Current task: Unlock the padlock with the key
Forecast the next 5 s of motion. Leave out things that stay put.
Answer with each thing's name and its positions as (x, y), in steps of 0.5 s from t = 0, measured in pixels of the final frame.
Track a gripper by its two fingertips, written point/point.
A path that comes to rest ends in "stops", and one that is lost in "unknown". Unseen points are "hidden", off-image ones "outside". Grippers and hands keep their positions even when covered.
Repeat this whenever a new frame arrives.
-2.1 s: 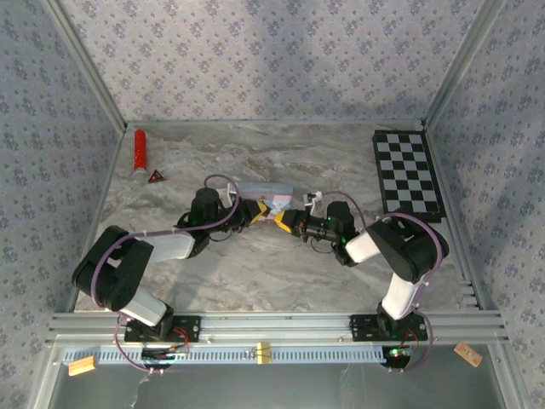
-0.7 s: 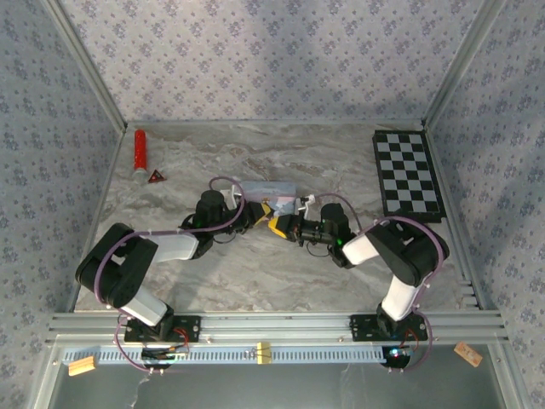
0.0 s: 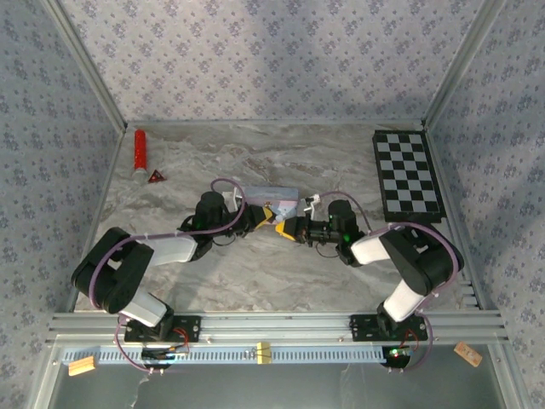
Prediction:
small dark padlock: (272, 219) (272, 223) (271, 224) (270, 226) (269, 226) (268, 228) stops
small silver key: (276, 224) (277, 227) (276, 229) (275, 230) (275, 231) (274, 232) stops
robot's left gripper: (271, 214)/(272, 213) (272, 220)/(273, 219) (270, 219)/(271, 217) (269, 220)/(270, 219) (269, 221)/(269, 220) (268, 223)/(269, 222) stops
robot's right gripper: (277, 224)/(277, 224) (285, 219)/(285, 219) (285, 221)/(285, 221) (279, 229)/(279, 229) (277, 233)/(277, 233) (274, 237)/(274, 237) stops

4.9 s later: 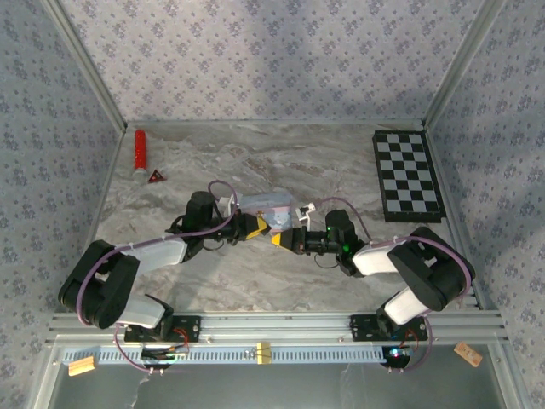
blue and pink tin box: (267, 212) (267, 212) (269, 212) (270, 211) (272, 210) (272, 208) (272, 207) (272, 206) (272, 204) (274, 203) (277, 201)
robot's left gripper: (265, 225)/(266, 224) (266, 225)/(267, 224) (269, 222)/(269, 221) (272, 222)/(273, 221) (272, 221)/(273, 220) (275, 225)/(277, 222) (272, 229)/(277, 224) (266, 223)/(273, 215) stops

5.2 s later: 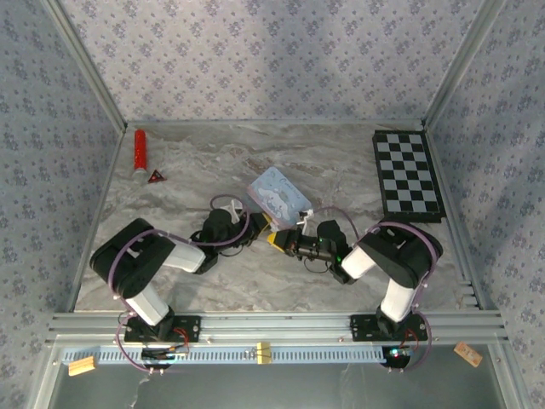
robot's right gripper: (268, 235)/(268, 235) (271, 233)/(271, 233) (273, 232)/(273, 233) (273, 231)/(273, 231) (273, 231)/(274, 231) (274, 230)/(274, 230) (275, 230)/(275, 231) (276, 229)/(276, 229) (275, 225)/(275, 225) stops

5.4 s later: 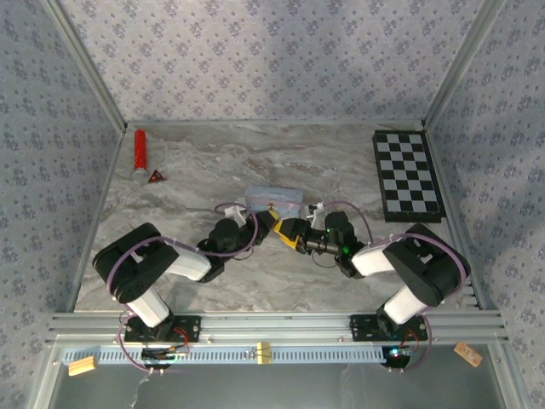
blue and pink tin box: (273, 205) (275, 205) (276, 205) (277, 206) (278, 206) (278, 206) (277, 207) (275, 208) (268, 213) (265, 215) (264, 216)
small dark padlock: hidden hidden hidden hidden hidden hidden hidden (268, 234) (261, 239) stops
small silver key: hidden hidden hidden hidden hidden hidden hidden (271, 239) (263, 245) stops
robot's left gripper: (277, 215)/(278, 213) (278, 220)/(279, 218) (279, 223)/(280, 221) (280, 222)/(281, 220) (280, 222)/(281, 220) (281, 222)/(282, 220) (280, 219)/(280, 217) (274, 225)/(275, 223) (262, 229)/(263, 226) (258, 232)/(260, 229) (257, 233)/(259, 230)
robot's right gripper: (275, 224)/(281, 231) (282, 220)/(287, 224) (281, 230)/(286, 234) (280, 232)/(282, 234) (281, 231)/(281, 231) (281, 232)/(282, 233) (280, 227)/(281, 228) (289, 218)/(297, 224) (290, 235)/(309, 228) (273, 262)/(284, 245) (264, 255)/(273, 242)

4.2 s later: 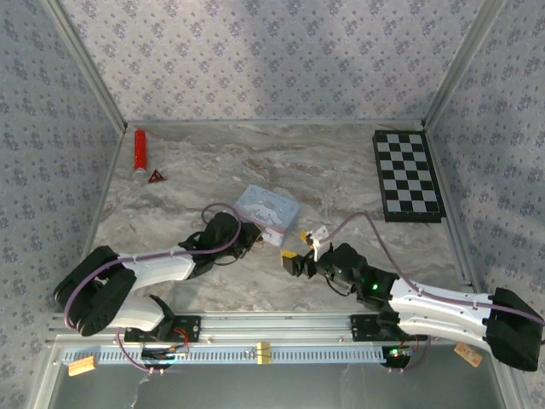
small dark padlock: (257, 239) (257, 239) (257, 239) (258, 240) (258, 240) (258, 240) (259, 239) (259, 238) (261, 233) (264, 233) (267, 233)
robot's right gripper: (282, 248)/(300, 234) (271, 263)/(280, 248) (263, 252)/(273, 240) (260, 253)/(268, 241) (257, 250)/(264, 241) (259, 247)/(264, 241) (261, 244)/(265, 239) (262, 242)/(262, 241) (263, 236)/(263, 235) (264, 238)/(265, 238) (267, 241)/(269, 239)

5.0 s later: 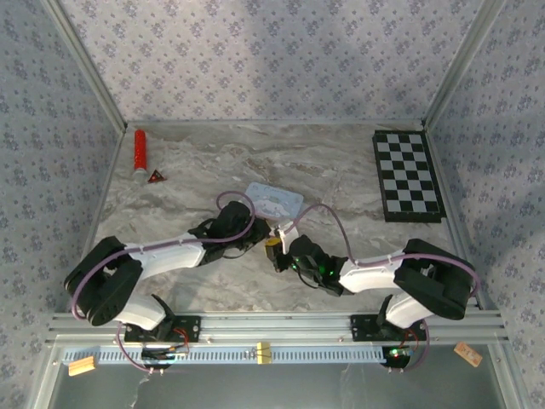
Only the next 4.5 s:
blue and pink tin box: (273, 207) (272, 208) (271, 210) (266, 210) (257, 211) stops
small dark padlock: (267, 233) (262, 238) (258, 242) stops
robot's left gripper: (267, 228)/(269, 226) (264, 230)/(266, 228) (255, 234)/(258, 233) (258, 238)/(262, 237) (260, 240)/(264, 239) (248, 241)/(266, 240) (207, 219)/(229, 212) (208, 215)/(228, 206) (212, 216)/(230, 207) (214, 215)/(232, 205)
robot's right gripper: (267, 241)/(269, 239) (280, 238)/(297, 229) (282, 245)/(305, 235) (274, 235)/(300, 227) (285, 224)/(311, 219) (281, 227)/(306, 221) (278, 230)/(300, 228) (269, 233)/(287, 236) (262, 234)/(273, 236) (257, 232)/(264, 234)

